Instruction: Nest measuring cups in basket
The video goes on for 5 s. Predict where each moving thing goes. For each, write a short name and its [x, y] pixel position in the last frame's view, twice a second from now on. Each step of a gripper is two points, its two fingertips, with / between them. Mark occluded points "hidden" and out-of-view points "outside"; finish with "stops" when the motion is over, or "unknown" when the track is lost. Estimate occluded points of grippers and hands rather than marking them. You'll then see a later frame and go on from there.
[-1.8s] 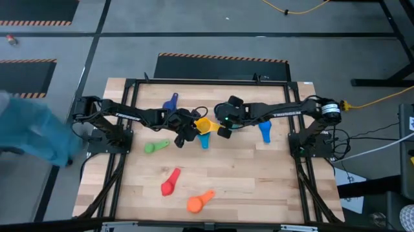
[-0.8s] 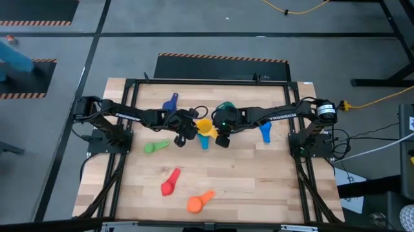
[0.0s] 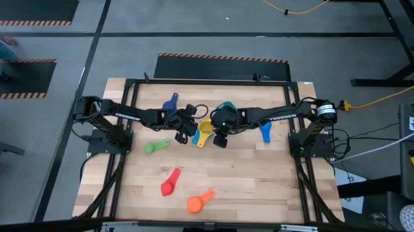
robot's left gripper: [198, 124]/[198, 124] [197, 121]/[197, 122] [191, 126]/[191, 127] [191, 130]/[191, 130] [194, 132]/[194, 132] [197, 137]/[197, 137] [200, 140]/[200, 140] [200, 139]/[200, 139] [198, 141]/[198, 142] [185, 143]/[185, 144] [182, 148]/[182, 148]
robot's right gripper: [214, 131]/[215, 127] [214, 131]/[215, 127] [213, 138]/[214, 134] [212, 143]/[212, 139] [209, 143]/[210, 139] [207, 142]/[207, 137] [206, 141]/[206, 137] [207, 145]/[207, 141] [209, 153]/[208, 148] [209, 161]/[208, 155] [213, 178]/[212, 168]

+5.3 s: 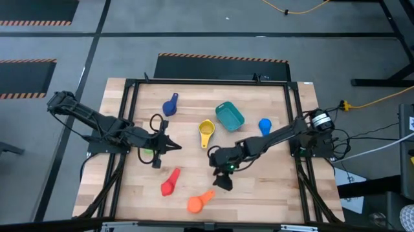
robot's left gripper: [182, 148]/[182, 148] [182, 148]/[182, 148] [182, 148]/[182, 148] [182, 148]/[182, 148] [182, 148]/[182, 148] [182, 148]/[181, 149] [180, 147]/[180, 147] [167, 141]/[167, 141] stops
robot's right gripper: [214, 185]/[214, 176] [214, 192]/[216, 185] [210, 198]/[212, 191] [209, 199]/[211, 193] [210, 198]/[211, 195] [210, 196]/[211, 196] [210, 196]/[210, 196] [209, 194]/[209, 194] [208, 187]/[208, 187] [211, 185]/[211, 185] [213, 190]/[213, 189]

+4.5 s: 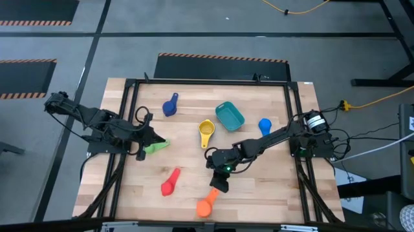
robot's right gripper: [211, 185]/[211, 185] [213, 190]/[213, 189] [213, 192]/[213, 187] [213, 192]/[212, 187] [214, 195]/[211, 189] [212, 192]/[210, 186] [212, 192]/[210, 186] [215, 191]/[211, 183] [216, 192]/[211, 182] [217, 196]/[211, 188] [217, 196]/[211, 188]

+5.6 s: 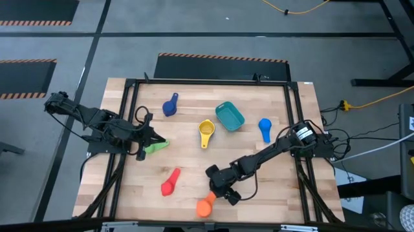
orange measuring cup: [206, 204] [204, 204] [204, 203] [202, 204] [194, 194] [188, 180] [189, 174] [200, 168] [202, 163] [197, 159] [199, 142]
robot's left gripper: [166, 141]/[166, 141] [166, 141]/[166, 141] [166, 141]/[166, 141] [166, 140]/[166, 141] [166, 140]/[166, 141] [166, 140]/[166, 141] [166, 140]/[166, 141] [166, 140]/[166, 141] [166, 140]/[166, 141] [170, 143]/[170, 143] [178, 141]/[178, 144]
robot's right gripper: [217, 197]/[211, 190] [217, 197]/[212, 191] [216, 196]/[212, 191] [215, 197]/[210, 191] [207, 188]/[203, 183] [202, 174]/[198, 168] [205, 169]/[201, 162] [219, 162]/[215, 155] [227, 157]/[224, 151] [210, 159]/[209, 152] [209, 151]/[208, 145]

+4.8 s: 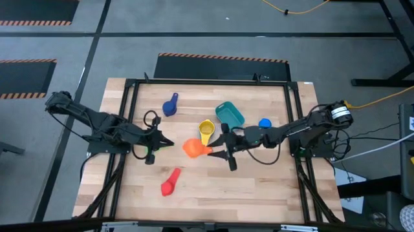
orange measuring cup: [197, 148] [202, 133] [204, 125] [203, 127] [202, 129] [201, 129] [202, 129] [201, 129] [202, 129] [207, 131] [214, 135]
robot's left gripper: [175, 144]/[174, 145] [181, 131]/[181, 137] [181, 115]/[183, 121] [194, 117]/[195, 123] [194, 116]/[195, 123] [194, 118]/[195, 122] [194, 120]/[194, 120] [194, 119]/[195, 120] [195, 119]/[195, 119] [196, 121]/[196, 122] [207, 124]/[207, 125]
robot's right gripper: [208, 155]/[207, 148] [211, 140]/[209, 134] [210, 140]/[209, 134] [210, 142]/[208, 137] [209, 144]/[208, 138] [209, 144]/[208, 138] [209, 144]/[208, 138] [209, 146]/[208, 140] [212, 153]/[208, 147] [225, 145]/[220, 139] [238, 134]/[234, 129]

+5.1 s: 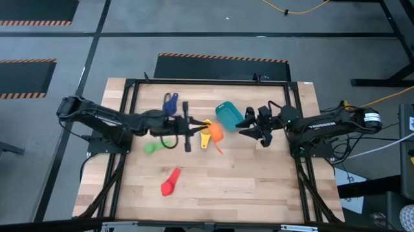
orange measuring cup: [216, 135] [215, 126] [204, 110] [193, 118] [183, 129] [178, 136] stops
robot's left gripper: [211, 125]/[211, 125] [211, 115]/[211, 115] [201, 100]/[201, 100] [196, 107]/[196, 107] [181, 119]/[182, 119] [174, 127]/[174, 127] [175, 127]/[176, 129] [178, 124]/[179, 128] [190, 87]/[192, 92] [181, 58]/[184, 62] [176, 78]/[178, 80]
robot's right gripper: [239, 132]/[235, 126] [240, 115]/[239, 108] [239, 110]/[239, 102] stops

